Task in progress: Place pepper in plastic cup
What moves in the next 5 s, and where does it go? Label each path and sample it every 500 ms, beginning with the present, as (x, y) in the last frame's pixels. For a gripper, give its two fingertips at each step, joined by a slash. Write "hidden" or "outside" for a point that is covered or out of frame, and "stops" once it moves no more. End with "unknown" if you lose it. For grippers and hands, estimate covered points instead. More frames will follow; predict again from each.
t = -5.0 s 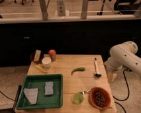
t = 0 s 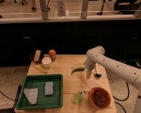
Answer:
robot gripper: (87, 79)/(89, 79) (86, 79)/(88, 79) (85, 79)/(87, 79) (85, 79)/(87, 79) (84, 80)/(86, 79) (83, 80)/(85, 79) (82, 80)/(85, 79) (81, 80)/(84, 79) (80, 80)/(83, 79) (79, 80)/(83, 79) (78, 80)/(82, 80)

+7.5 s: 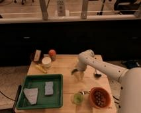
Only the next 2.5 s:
robot gripper: (78, 80)/(82, 80) (78, 80)/(82, 80) (78, 80)/(82, 80) (79, 80)/(82, 79) (79, 79)/(81, 79) (79, 77)/(81, 78)

